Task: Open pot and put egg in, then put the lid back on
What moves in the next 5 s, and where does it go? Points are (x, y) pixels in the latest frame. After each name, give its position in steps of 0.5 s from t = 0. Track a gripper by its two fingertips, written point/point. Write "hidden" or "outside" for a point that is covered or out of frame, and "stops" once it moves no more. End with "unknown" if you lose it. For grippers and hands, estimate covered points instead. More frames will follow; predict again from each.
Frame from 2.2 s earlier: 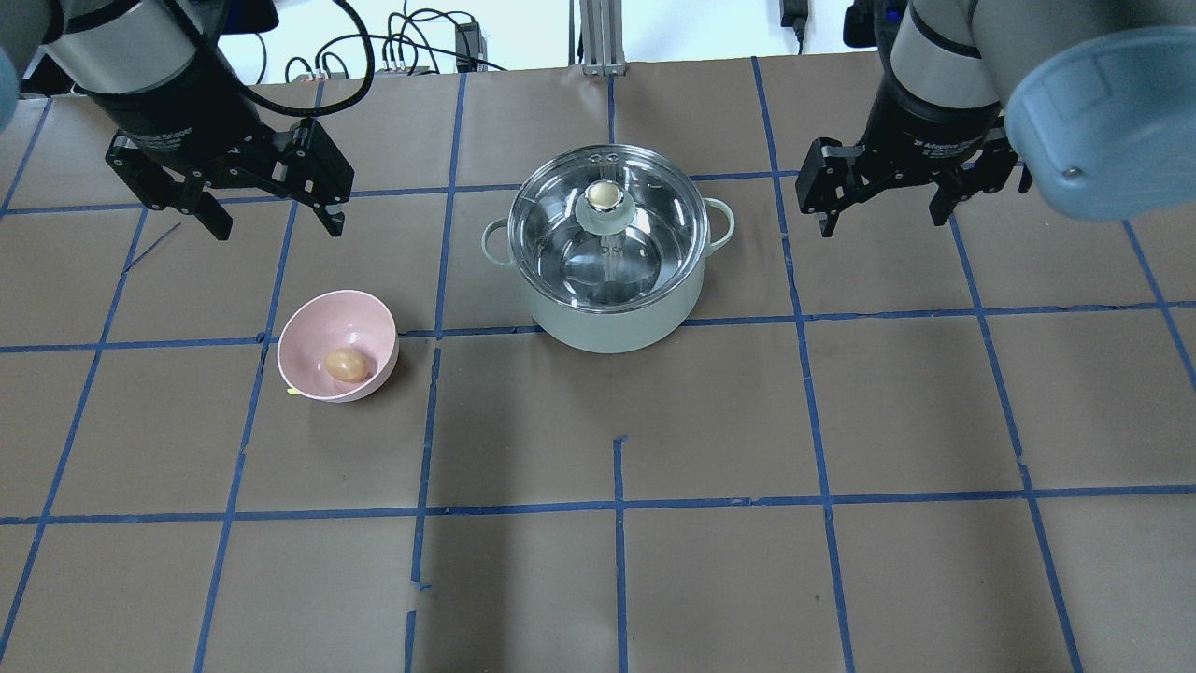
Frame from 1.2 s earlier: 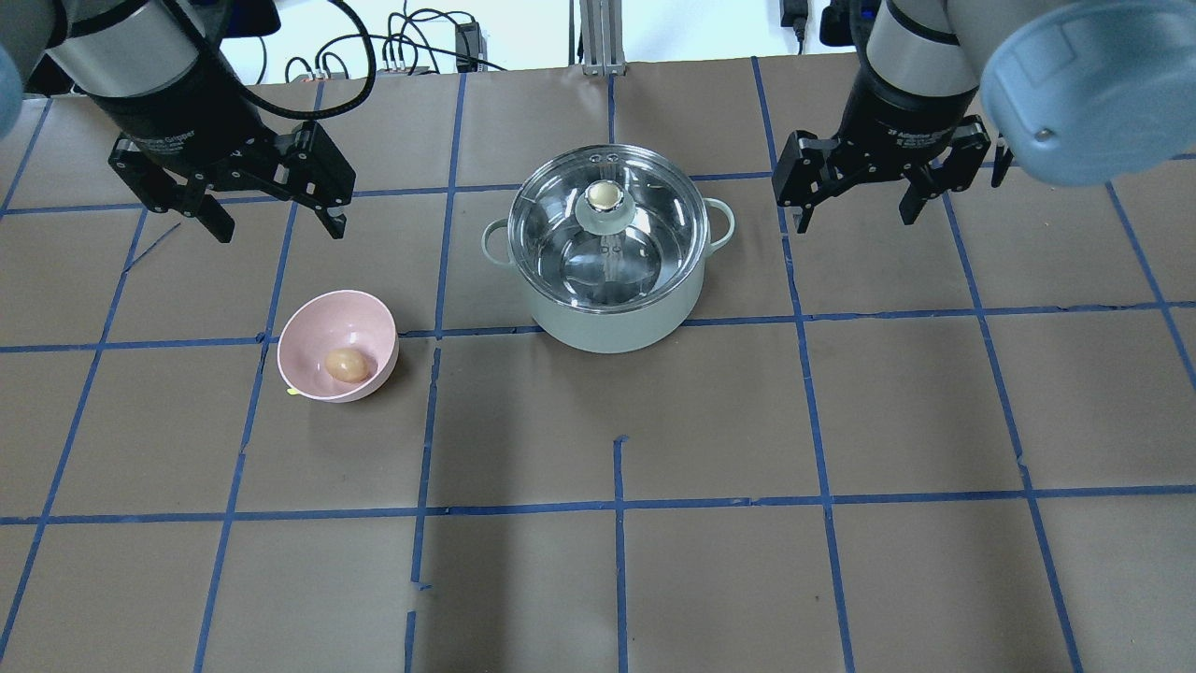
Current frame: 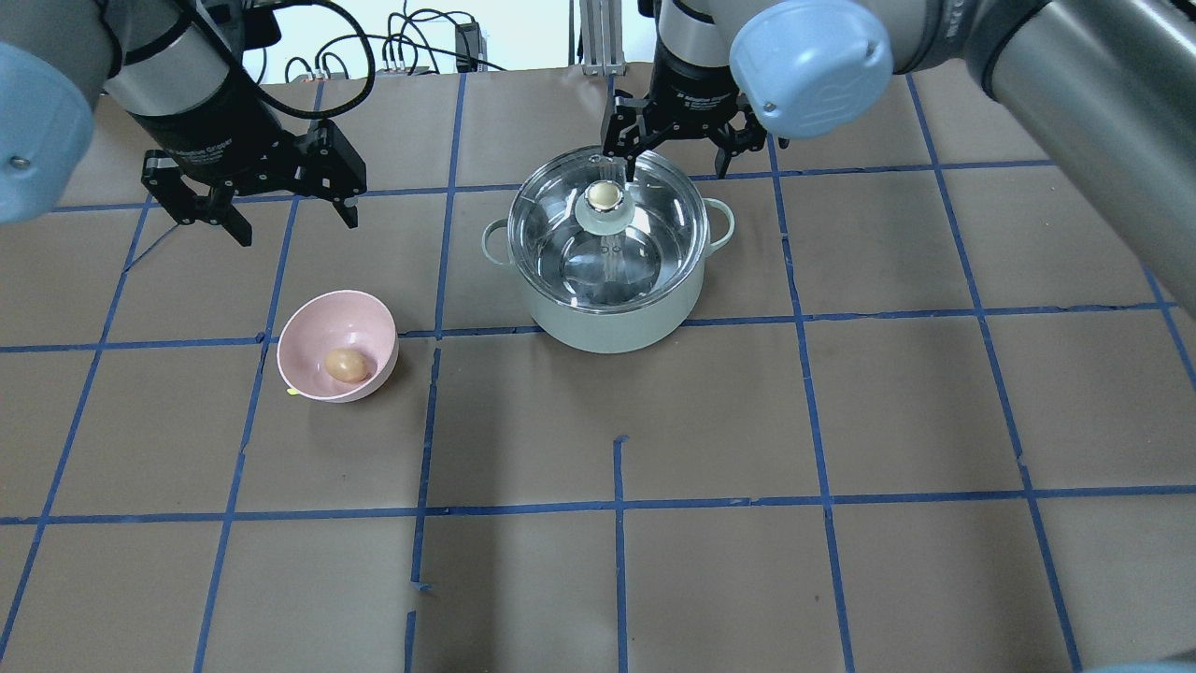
glass pot lid: (609, 226) (609, 226) (609, 226) (609, 226) (609, 226) (609, 226) (608, 225) (676, 205) (765, 194) (811, 228) (814, 227)
robot's left gripper: (269, 242)/(360, 218) (271, 264)/(353, 230) (284, 303)/(353, 256) (299, 323)/(357, 272) (293, 344)/(346, 290) (301, 352)/(349, 296) (315, 360)/(361, 306) (321, 371)/(366, 318) (319, 378)/(365, 326) stops
robot's right gripper: (613, 188)/(692, 189) (596, 172)/(671, 177) (572, 175)/(644, 177) (576, 205)/(645, 206) (579, 205)/(638, 205) (580, 205)/(632, 205) (586, 205)/(625, 204) (606, 167)/(650, 166) (754, 165)/(804, 167) (788, 198)/(839, 200) (789, 195)/(841, 196)

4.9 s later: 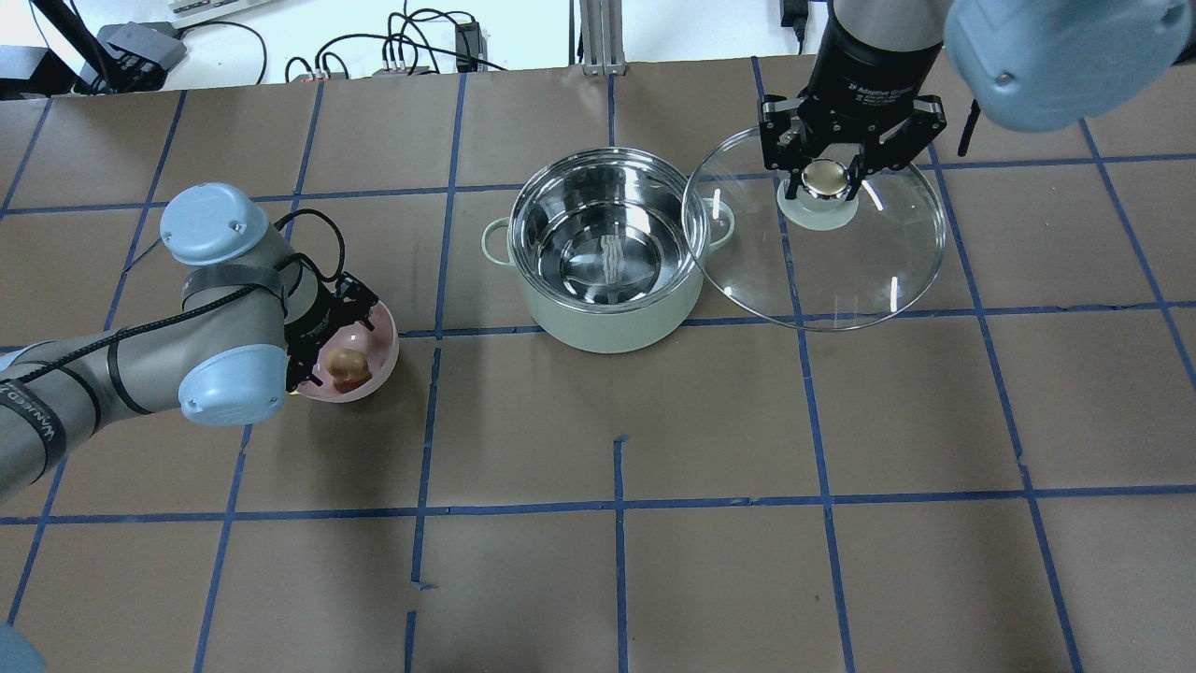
glass pot lid: (815, 226) (810, 230) (806, 231) (804, 230) (799, 231) (794, 231) (790, 229) (792, 226) (805, 226) stops
brown egg: (346, 365) (346, 365) (346, 365) (347, 361) (350, 354) (351, 351) (351, 343) (352, 305) (392, 248) (462, 222) (537, 204)
robot's left gripper: (321, 378)/(367, 328) (325, 375)/(372, 326) (327, 375)/(373, 328) (333, 373)/(373, 331) (345, 366)/(370, 340) (348, 368)/(371, 345) (345, 355)/(368, 332) (344, 321)/(368, 297) (382, 265)/(410, 241) (451, 233)/(482, 212) (524, 213)/(555, 195)

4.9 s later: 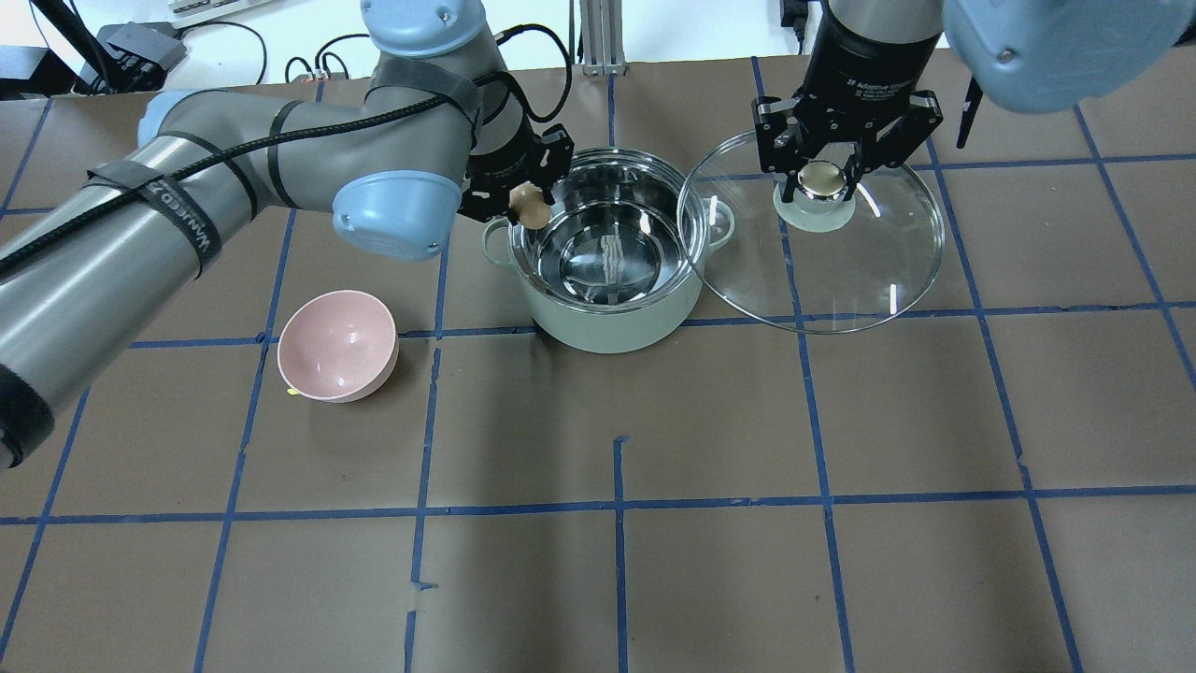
glass pot lid: (811, 228) (815, 227) (815, 230) (803, 217) (779, 206) (721, 199) (663, 193) (619, 199) (606, 215) stops
brown egg: (529, 206) (563, 200) (577, 198) (588, 201) (598, 204) (606, 205) (614, 207) (619, 207) (619, 207) (619, 207) hidden
robot's left gripper: (514, 215)/(545, 197) (550, 206)/(580, 191) (569, 205)/(598, 190) (581, 208)/(609, 193) (582, 206)/(617, 188) (526, 176)/(592, 149) (406, 190)/(483, 166) (273, 235)/(369, 226) (217, 236)/(320, 233) (226, 232)/(328, 229) (233, 233)/(334, 229)
robot's right gripper: (786, 198)/(837, 197) (790, 198)/(841, 195) (789, 201)/(840, 199) (780, 189)/(829, 187) (761, 172)/(808, 170) (753, 167)/(799, 165) (674, 154)/(718, 153) (592, 165)/(633, 164) (580, 177)/(620, 177) (582, 188)/(621, 187) (583, 193)/(622, 193)

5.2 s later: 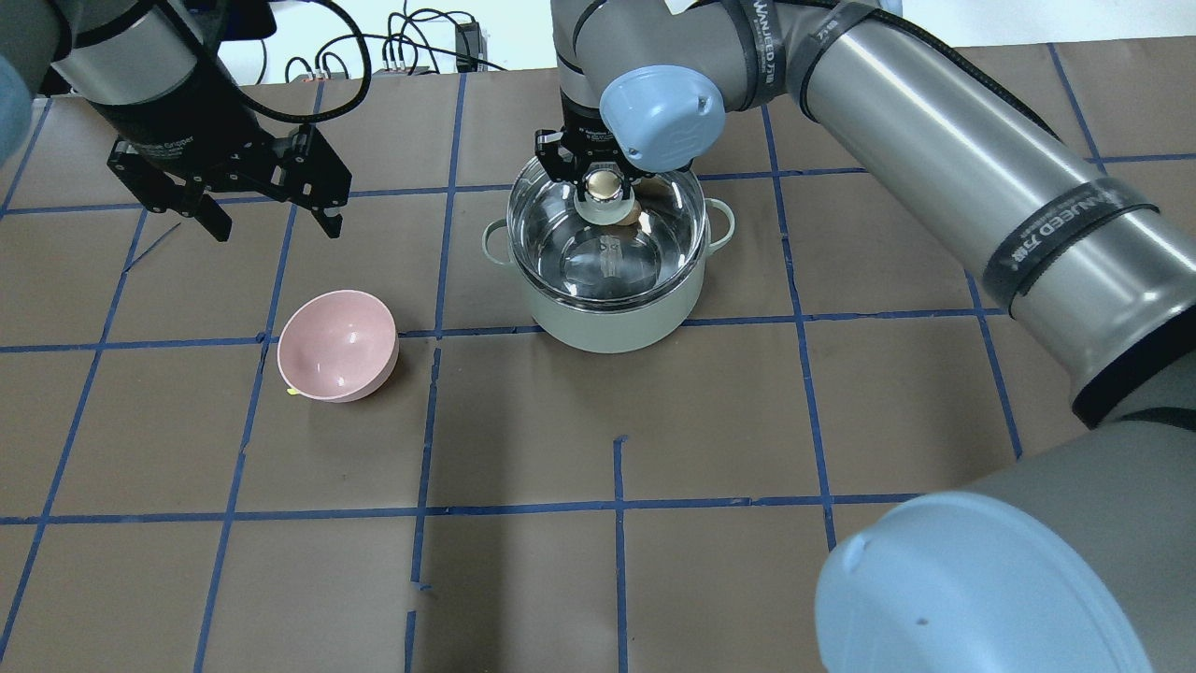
robot's right gripper: (584, 196)/(623, 195) (583, 199)/(623, 198) (585, 204)/(624, 203) (586, 209)/(625, 207) (583, 206)/(628, 204) (625, 170)/(707, 167) (786, 191)/(878, 194) (803, 193)/(898, 197) stops

